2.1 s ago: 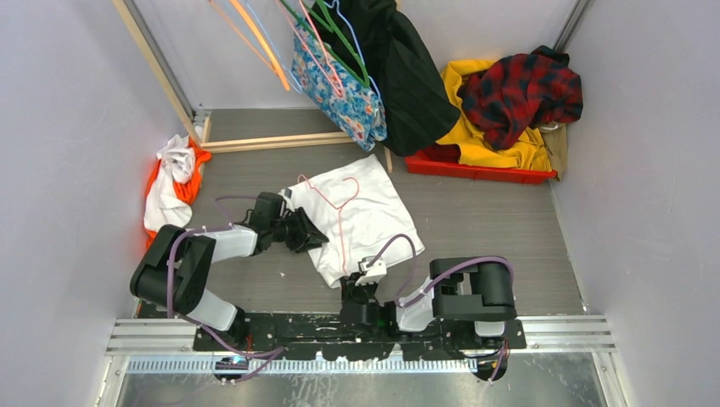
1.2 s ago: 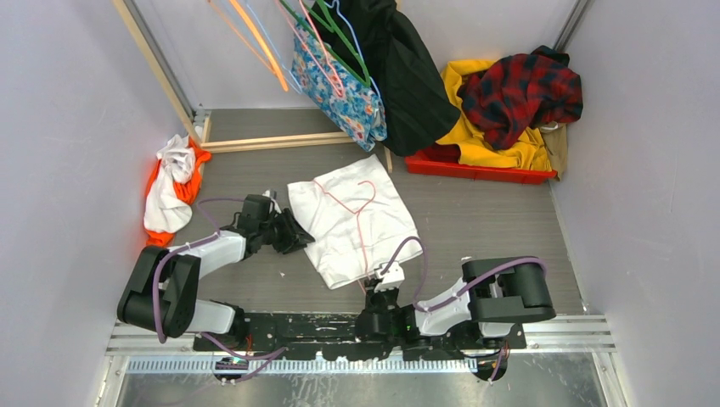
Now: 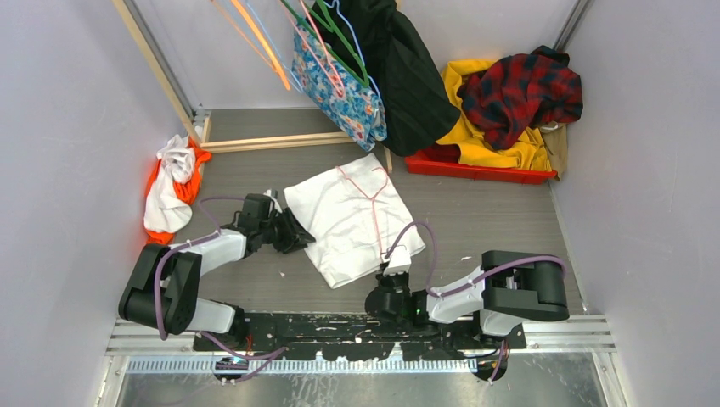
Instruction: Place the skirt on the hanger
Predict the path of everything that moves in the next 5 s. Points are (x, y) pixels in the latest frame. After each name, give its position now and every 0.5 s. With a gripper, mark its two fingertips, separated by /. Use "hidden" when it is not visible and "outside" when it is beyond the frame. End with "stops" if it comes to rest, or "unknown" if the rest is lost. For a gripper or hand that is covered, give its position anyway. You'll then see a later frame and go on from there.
white skirt: (353, 219) (350, 218) (348, 217) (350, 221) (336, 218) (345, 208) (372, 195) (417, 175) (433, 162) (427, 154) (417, 144)
pink wire hanger: (366, 205) (365, 199) (363, 189) (348, 181) (330, 173) (340, 157) (372, 137) (423, 112) (439, 96) (432, 85) (417, 73)
robot's left gripper: (307, 244)/(314, 239) (305, 244)/(317, 236) (300, 248)/(314, 239) (292, 236)/(312, 224) (281, 237)/(304, 223) (275, 239)/(298, 224) (273, 230)/(297, 216) stops
robot's right gripper: (384, 264)/(385, 264) (382, 257)/(383, 257) (388, 246)/(389, 245) (379, 235)/(380, 235) (367, 224)/(368, 223) (360, 225)/(361, 224) (398, 205)/(399, 205) (469, 174)/(470, 173) (499, 160)/(500, 159) (470, 148)/(471, 147) (472, 136)/(473, 136)

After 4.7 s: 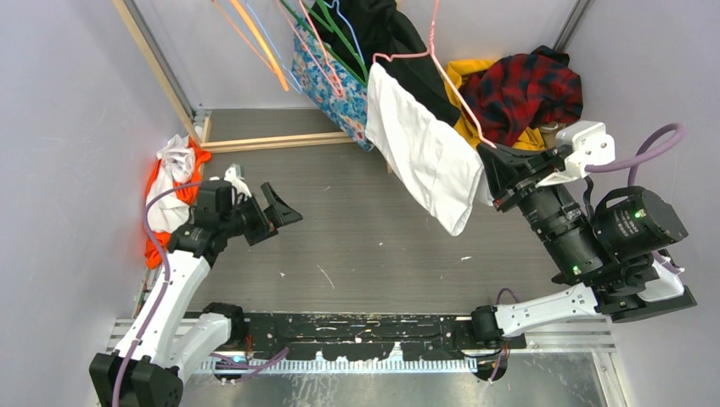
white skirt: (425, 148) (410, 140) (396, 133) (389, 135) (381, 137) (372, 131) (362, 123) (349, 112) (334, 100) (315, 93) (306, 91)
pink wire hanger: (431, 79) (407, 69) (385, 61) (380, 59) (375, 58) (364, 54) (351, 48) (339, 37) (327, 24) (303, 21) (290, 24)
blue floral garment: (339, 90) (337, 89) (336, 88) (331, 85) (326, 82) (319, 78) (313, 74) (319, 77) (328, 82) (336, 85) (340, 87)
green hanger: (328, 36) (328, 36) (328, 36) (325, 38) (322, 40) (316, 40) (309, 40) (303, 40) (297, 40) (276, 40) (269, 39)
robot's right gripper: (473, 143)/(474, 142) (453, 130)/(455, 129) (421, 118)/(422, 118) (422, 116)/(424, 116) (412, 110)/(414, 109) (401, 94)/(402, 94) (380, 87)/(381, 87) (384, 67)/(385, 67) (362, 54)/(363, 54) (338, 47)/(338, 46) (324, 54)/(325, 54)

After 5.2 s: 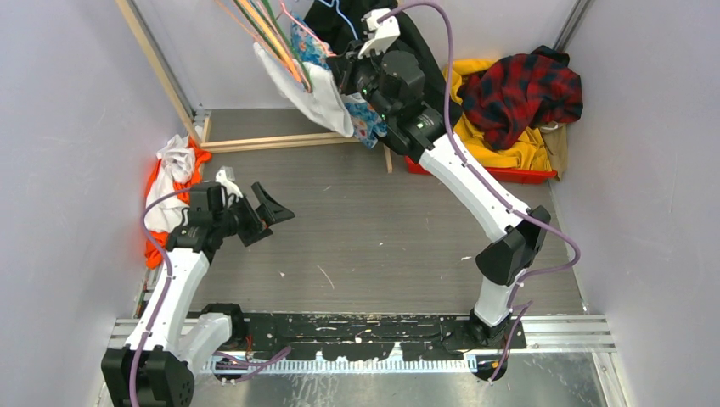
white skirt: (308, 90) (322, 95) (330, 100) (325, 101) (309, 116) (297, 128) stops
pink wire hanger: (295, 27) (307, 33) (317, 38) (314, 46) (310, 92) (307, 127) stops
blue floral garment: (340, 87) (340, 87) (340, 87) (340, 87) (338, 86) (337, 85) (337, 83) (332, 71) (328, 61) stops
green hanger: (278, 37) (291, 36) (304, 37) (308, 37) stops
robot's right gripper: (331, 58)/(332, 58) (341, 62)/(342, 62) (351, 68)/(352, 68) (349, 74)/(350, 74) (347, 97)/(364, 95) (378, 128)/(410, 123) (352, 165)/(365, 163) (324, 126)/(338, 122) (326, 129)/(341, 124) (317, 127)/(330, 123) (322, 137)/(329, 134)

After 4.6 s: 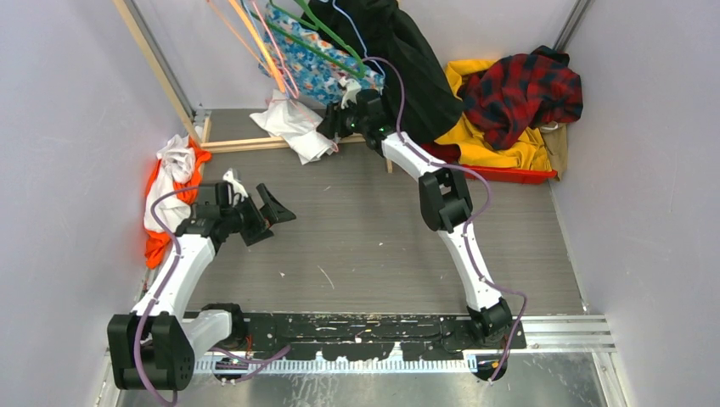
white skirt: (297, 128) (297, 128) (299, 135) (305, 153) (311, 170) (336, 171) (365, 171) (364, 148) (352, 113) (336, 90) (331, 89)
pink wire hanger: (307, 127) (306, 124) (305, 127) (305, 139) (305, 150) (328, 128) (362, 127) (364, 104) (353, 66) (331, 37) (322, 33)
blue floral garment: (318, 60) (324, 62) (329, 67) (332, 74) (335, 81) (341, 86) stops
green hanger: (314, 33) (310, 33) (308, 34) (308, 34) (308, 35) (304, 37) (307, 37) (306, 37) (304, 37) (291, 34) (278, 31)
robot's right gripper: (318, 130)/(331, 125) (323, 136)/(327, 134) (324, 145)/(325, 145) (334, 165)/(335, 165) (331, 191)/(331, 190) (362, 177)/(363, 177) (392, 179)/(392, 179) (399, 155)/(400, 155) (383, 118)/(384, 118) (357, 88)/(358, 87) (351, 82)/(352, 82)

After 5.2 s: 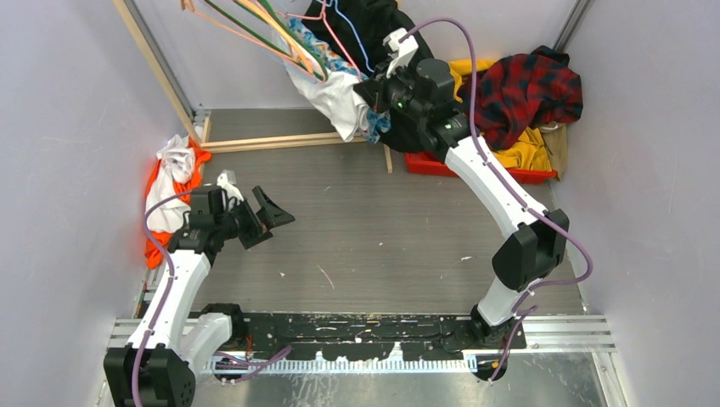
white skirt: (333, 90) (340, 81) (326, 77) (322, 72) (316, 75) (318, 77) (316, 81) (312, 86) stops
pink wire hanger: (323, 34) (334, 25) (320, 23) (316, 20) (306, 22) (307, 24) (306, 32) (307, 44) stops
robot's left gripper: (272, 233)/(292, 217) (271, 233)/(291, 217) (269, 232)/(290, 216) (268, 232)/(289, 215) (268, 231)/(289, 215) (268, 231)/(289, 215) (268, 233)/(289, 216) (267, 232)/(288, 216) (267, 231)/(288, 215) (263, 220)/(286, 205) (244, 183)/(271, 171)
robot's right gripper: (356, 86)/(357, 85) (362, 72)/(363, 71) (349, 68)/(349, 68) (344, 65)/(345, 65) (333, 68)/(333, 68) (334, 68)/(334, 68) (336, 82)/(345, 78) (346, 82)/(363, 78) (360, 108)/(391, 102) (394, 137)/(427, 134) (458, 150)/(489, 163)

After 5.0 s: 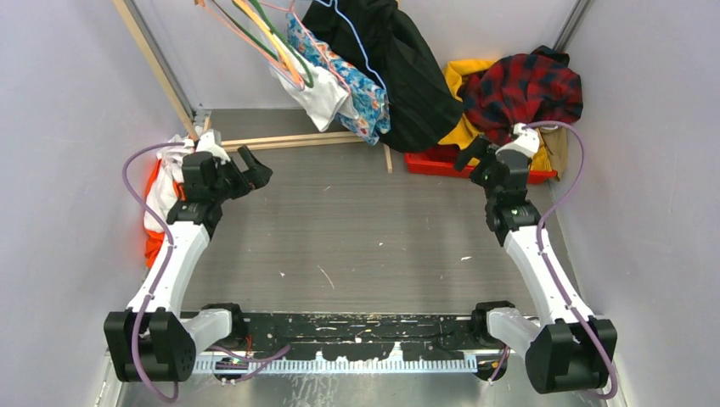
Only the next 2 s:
robot's left gripper: (242, 181)/(269, 170) (236, 193)/(265, 188) (231, 180)/(260, 175) (230, 184)/(259, 179) (231, 197)/(260, 192)
robot's right gripper: (461, 153)/(491, 166) (483, 194)/(512, 211) (483, 193)/(512, 210) (474, 197)/(503, 210) (467, 195)/(496, 206)

